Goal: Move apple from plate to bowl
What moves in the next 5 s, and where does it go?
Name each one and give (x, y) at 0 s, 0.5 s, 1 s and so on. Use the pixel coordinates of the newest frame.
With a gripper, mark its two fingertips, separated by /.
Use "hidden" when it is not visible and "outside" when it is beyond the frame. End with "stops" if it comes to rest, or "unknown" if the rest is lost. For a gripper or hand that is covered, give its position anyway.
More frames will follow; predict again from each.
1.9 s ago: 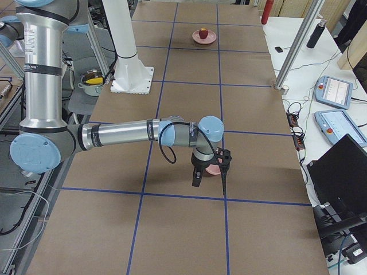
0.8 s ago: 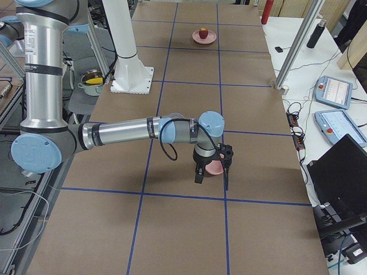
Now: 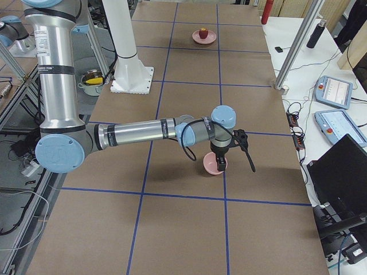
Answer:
pink bowl: (215, 163) (215, 163) (215, 163) (215, 163) (216, 163) (221, 148) (231, 124) (231, 100) (228, 88) (226, 85) (224, 83)
right gripper: (221, 171)/(221, 163) (220, 174)/(220, 166) (219, 178)/(218, 169) (219, 177)/(218, 170) (219, 177)/(218, 172) (225, 162)/(225, 158) (236, 137)/(235, 133) (234, 111)/(233, 107) (230, 98)/(229, 95) (227, 95)/(227, 92) (225, 92)/(225, 89)
left gripper: outside outside outside outside outside outside (213, 13)/(213, 10) (212, 21)/(212, 18) (209, 28)/(209, 25) (207, 32)/(207, 28) (206, 35)/(206, 31)

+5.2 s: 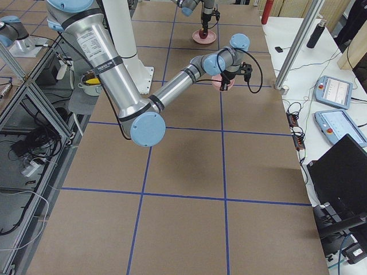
pink bowl: (223, 81) (218, 80) (213, 78) stops
red apple: (204, 33) (205, 33) (206, 32) (210, 32) (213, 33) (214, 35) (212, 39) (213, 48) (214, 59) (214, 66) (214, 70)
right gripper: (224, 91)/(224, 88) (219, 88)/(219, 85) (214, 86)/(214, 83) (214, 86)/(214, 83) (214, 85)/(214, 82) (217, 85)/(217, 81) (222, 83)/(222, 79) (227, 92)/(228, 88) (232, 106)/(233, 101) (233, 109)/(234, 104) (233, 111)/(234, 106)
left gripper: (205, 37)/(205, 33) (206, 35)/(206, 31) (207, 34)/(207, 30) (211, 34)/(211, 31) (215, 35)/(214, 31) (215, 37)/(215, 33) (214, 41)/(213, 37) (215, 50)/(214, 46) (217, 61)/(216, 57) (216, 68)/(216, 64) (216, 74)/(215, 70)

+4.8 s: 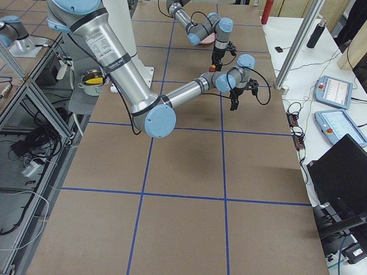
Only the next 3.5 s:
right gripper: (233, 111)/(234, 105) (234, 112)/(235, 106) (239, 116)/(240, 111) (237, 133)/(238, 127) (234, 154)/(235, 147) (231, 173)/(232, 166) (226, 183)/(227, 175) (221, 193)/(222, 184)

